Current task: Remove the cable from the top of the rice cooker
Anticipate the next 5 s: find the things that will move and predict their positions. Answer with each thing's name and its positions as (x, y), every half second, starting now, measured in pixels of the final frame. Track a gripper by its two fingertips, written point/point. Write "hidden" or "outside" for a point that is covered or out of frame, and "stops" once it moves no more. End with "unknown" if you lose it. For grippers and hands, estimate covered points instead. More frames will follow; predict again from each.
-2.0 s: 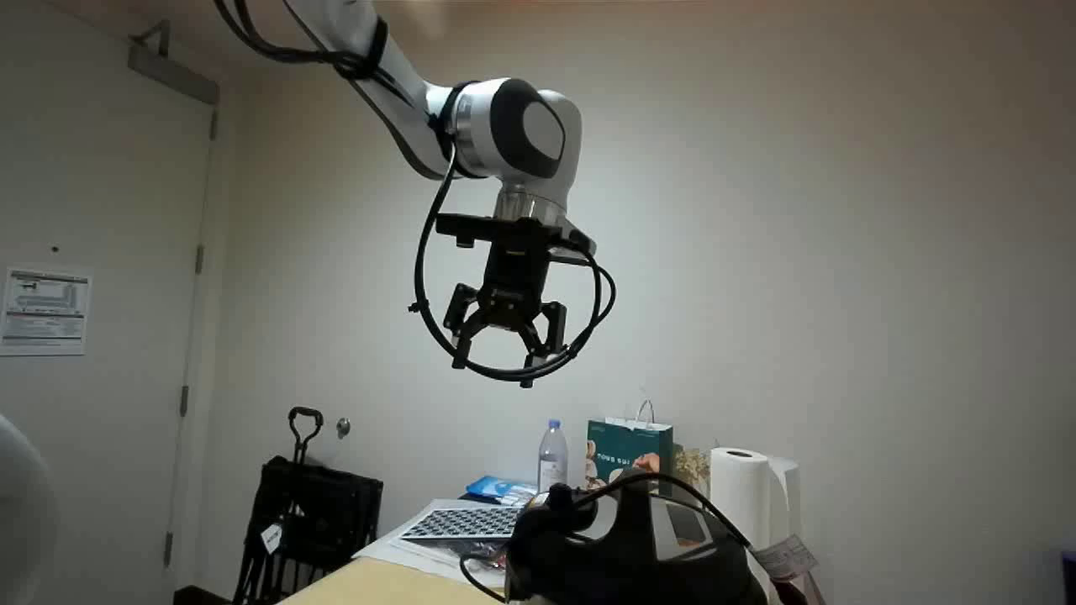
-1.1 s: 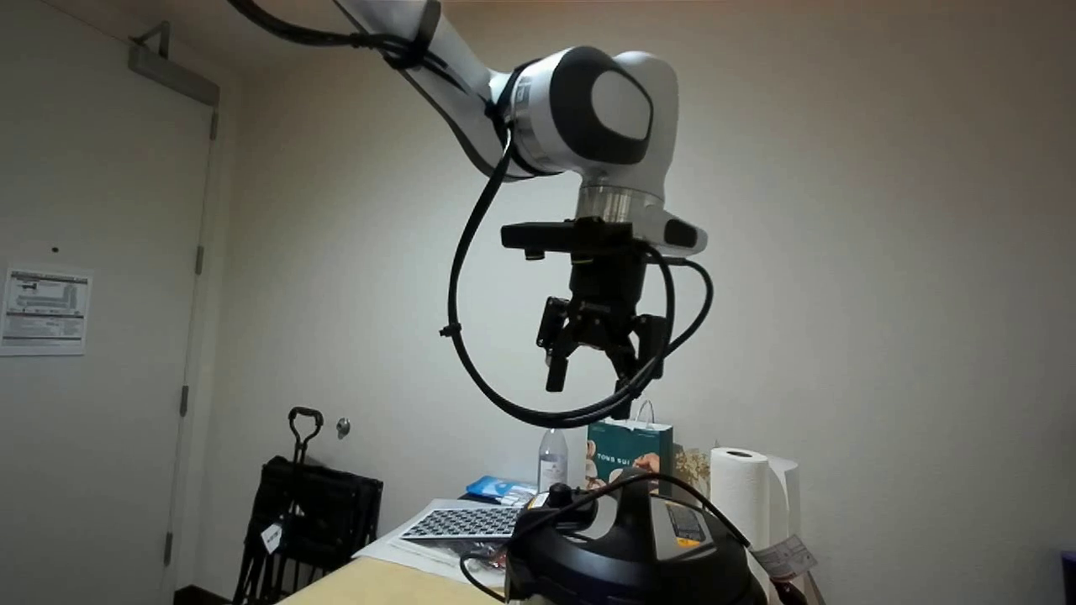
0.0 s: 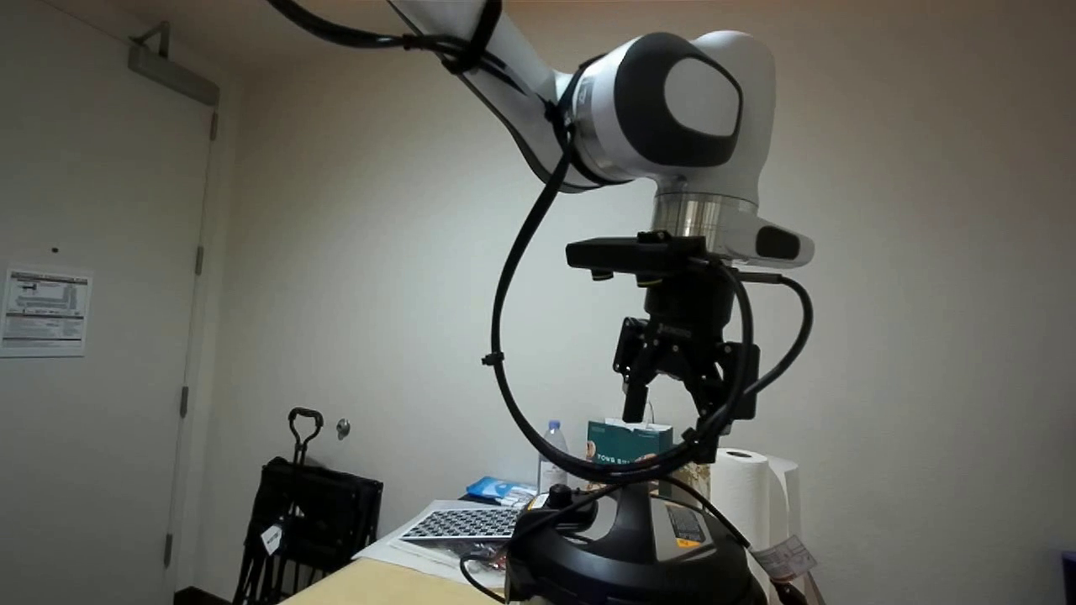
gripper: (701, 462)/(636, 426) (789, 541)/(714, 490) (792, 534)/(717, 487) (810, 494)/(740, 461) (810, 496)/(740, 463) (784, 497)/(721, 468) (792, 514)/(730, 489) (701, 516)/(655, 483) (696, 518)/(663, 493) (711, 505)/(699, 496) (717, 459)/(710, 455)

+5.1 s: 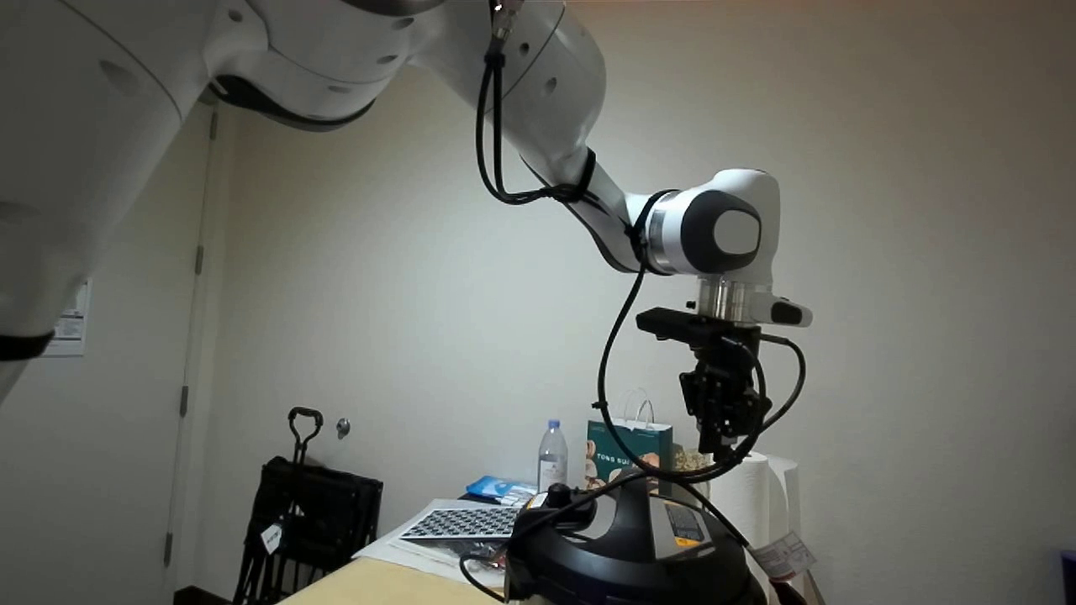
black power cable: (625, 524) (625, 524) (625, 524) (625, 524) (625, 524) (623, 520) (619, 514) (597, 481) (553, 468) (513, 464) (472, 476)
gripper: (720, 463)/(708, 455) (721, 465)/(707, 457) (697, 480)/(668, 459) (698, 485)/(663, 458) (691, 517)/(668, 484) (690, 526)/(678, 507) (699, 507)/(696, 504) (672, 445)/(669, 443) (572, 412)/(568, 410) (560, 411)/(556, 410) (482, 429)/(478, 428)

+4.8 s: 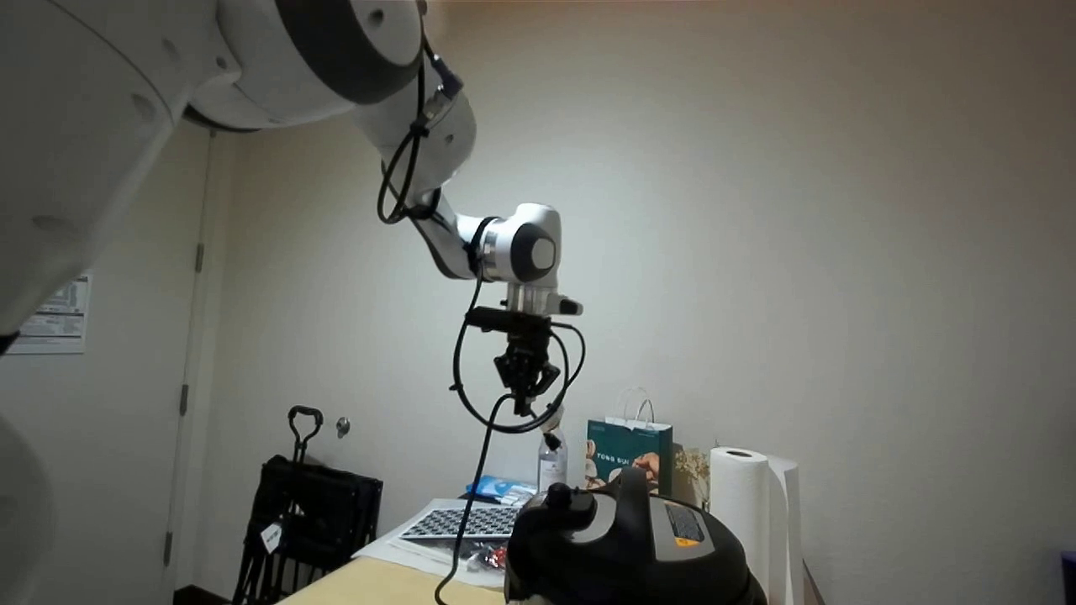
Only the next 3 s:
black power cable: (498, 467) (435, 489) (416, 496) (402, 504) (387, 514) (382, 559) (374, 592)
gripper: (525, 417)/(521, 416) (441, 449)/(437, 448) (436, 451)/(432, 450) (383, 473)/(379, 470) (387, 476)/(383, 473) (368, 504)/(362, 500) (379, 513)/(353, 497)

